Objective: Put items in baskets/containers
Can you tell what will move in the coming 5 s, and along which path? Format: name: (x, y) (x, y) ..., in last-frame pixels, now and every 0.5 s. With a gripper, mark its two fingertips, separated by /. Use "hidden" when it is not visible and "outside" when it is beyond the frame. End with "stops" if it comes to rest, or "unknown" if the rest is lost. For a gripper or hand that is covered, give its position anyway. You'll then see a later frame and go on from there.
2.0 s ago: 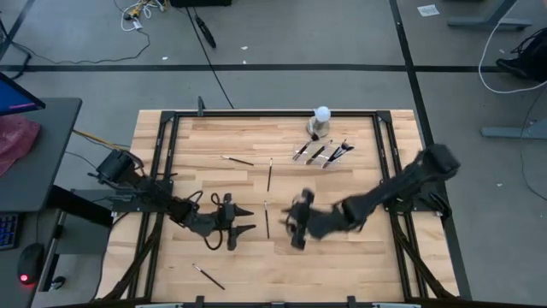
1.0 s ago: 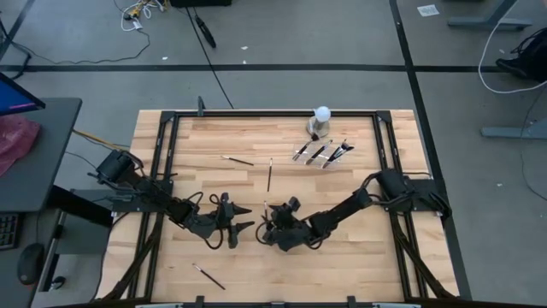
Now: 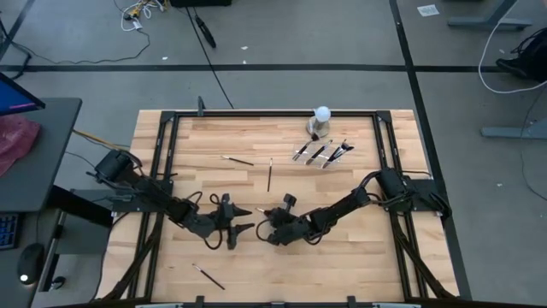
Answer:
thin black makeup brush: (273, 216) (273, 234) (273, 242) (268, 243) (267, 244) (267, 243) (269, 236) (271, 230) stops
robot's left gripper: (253, 214)/(255, 224) (249, 224)/(249, 236) (248, 231)/(247, 244) (257, 240)/(254, 253) (259, 239)/(257, 251) (258, 245)/(258, 246) (259, 234)/(259, 235) (264, 225)/(264, 226) stops
robot's right gripper: (270, 218)/(271, 217) (265, 233)/(266, 232) (265, 243)/(265, 242) (259, 245)/(259, 245) (259, 245)/(259, 245) (259, 245)/(258, 244) (271, 241)/(271, 230) (264, 232)/(265, 223) (261, 230)/(262, 228) stops

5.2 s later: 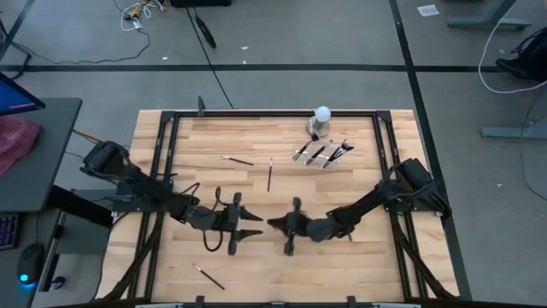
thin black makeup brush: (270, 226) (297, 173) (301, 157) (302, 148) stops
robot's left gripper: (264, 220)/(263, 231) (259, 212)/(261, 228) (259, 215)/(261, 229) (259, 215)/(261, 229) (259, 215)/(261, 229) (259, 215)/(261, 229) (233, 186)/(239, 198) (230, 174)/(237, 184) (230, 185)/(237, 196) (229, 189)/(236, 201) (229, 189)/(236, 200)
robot's right gripper: (267, 223)/(267, 223) (297, 169)/(297, 169) (305, 136)/(305, 136) (303, 142)/(304, 142) (298, 145)/(302, 144) (294, 150)/(301, 144) (287, 204)/(290, 197) (272, 212)/(275, 207) (261, 180)/(271, 174) (262, 173)/(270, 169) (263, 181)/(267, 177)

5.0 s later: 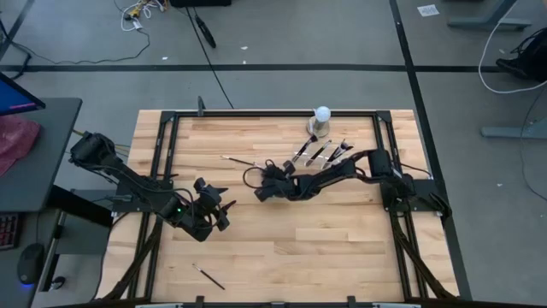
thin black makeup brush: (269, 173) (270, 194) (271, 213) (268, 217) (267, 219) (267, 218) (271, 218) (270, 230) (275, 237) stops
robot's left gripper: (229, 189)/(236, 200) (229, 189)/(236, 200) (229, 189)/(236, 200) (229, 189)/(236, 200) (229, 189)/(236, 200) (229, 189)/(236, 200) (229, 193)/(235, 205) (238, 217)/(241, 231) (252, 226)/(253, 242) (264, 229)/(262, 247) (265, 235)/(262, 251)
robot's right gripper: (263, 181)/(267, 177) (269, 201)/(270, 201) (276, 222)/(276, 222) (267, 226)/(270, 220) (261, 218)/(264, 213) (263, 214)/(263, 213) (264, 217)/(264, 216) (261, 232)/(261, 232) (270, 236)/(270, 235) (272, 242)/(272, 241) (272, 242)/(272, 241)

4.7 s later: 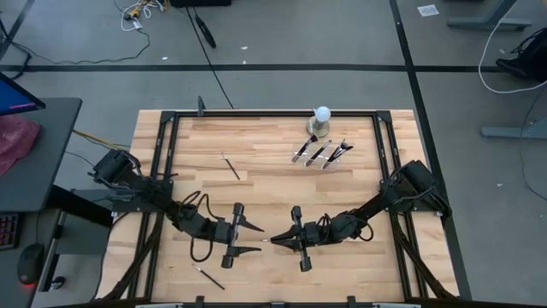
thin black makeup brush: (279, 240) (279, 240) (279, 240) (278, 240) (279, 239) (281, 231) (298, 210) (323, 175) (336, 151) (331, 149) (326, 151)
robot's left gripper: (264, 232)/(261, 249) (266, 235)/(263, 248) (266, 237)/(264, 245) (266, 240)/(266, 241) (269, 235)/(269, 235) (271, 228)/(271, 228) (271, 225)/(271, 230) (269, 226)/(268, 236) stops
robot's right gripper: (272, 242)/(272, 241) (272, 242)/(272, 241) (271, 242)/(271, 241) (271, 241)/(271, 240) (276, 238)/(277, 226) (268, 238)/(269, 230) (273, 220)/(274, 219) (329, 164)/(330, 164) (341, 139)/(342, 139) (334, 139)/(334, 139) (318, 142)/(319, 142)

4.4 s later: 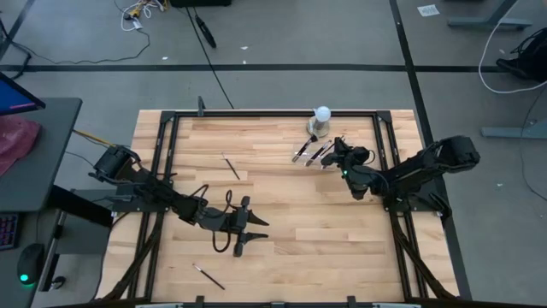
thin black makeup brush: (332, 149) (327, 150) (322, 152) (319, 153) stops
robot's left gripper: (269, 225)/(268, 235) (269, 225)/(268, 235) (269, 225)/(268, 235) (269, 225)/(268, 235) (269, 225)/(268, 235) (267, 226)/(267, 235) (240, 251)/(241, 258) (201, 279)/(203, 280) (190, 284)/(199, 287) (192, 265)/(203, 267) (195, 271)/(204, 272)
robot's right gripper: (336, 138)/(336, 138) (319, 142)/(320, 142) (316, 143)/(318, 143) (315, 144)/(322, 143) (321, 140)/(329, 137) (293, 198)/(296, 193) (274, 215)/(277, 210) (273, 205)/(276, 200) (273, 198)/(276, 194) stops

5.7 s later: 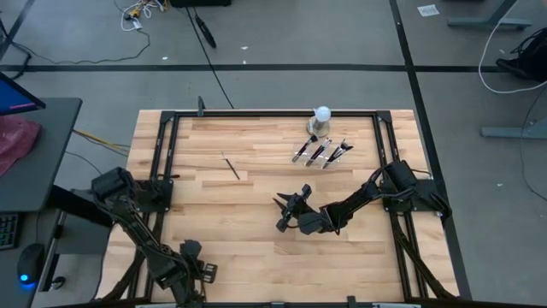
thin black makeup brush: (199, 281) hidden hidden (222, 236) (223, 234) (222, 231) (223, 232) (224, 233) (233, 233) (243, 233) (250, 234)
robot's left gripper: (201, 265)/(203, 265) (218, 242)/(218, 242) (228, 225)/(228, 225) (225, 223)/(230, 228) (219, 231)/(223, 240) (223, 227)/(225, 233) (222, 228)/(222, 229) (225, 232)/(225, 233) (240, 229)/(240, 230) (253, 232)/(253, 233) (253, 233)/(253, 234)
robot's right gripper: (274, 199)/(277, 194) (274, 199)/(277, 195) (274, 203)/(277, 199) (274, 203)/(277, 199) (273, 205)/(276, 201) (272, 207)/(275, 203) (267, 215)/(269, 210) (266, 229)/(268, 223) (269, 236)/(272, 227) (254, 239)/(258, 228) (257, 235)/(259, 229)

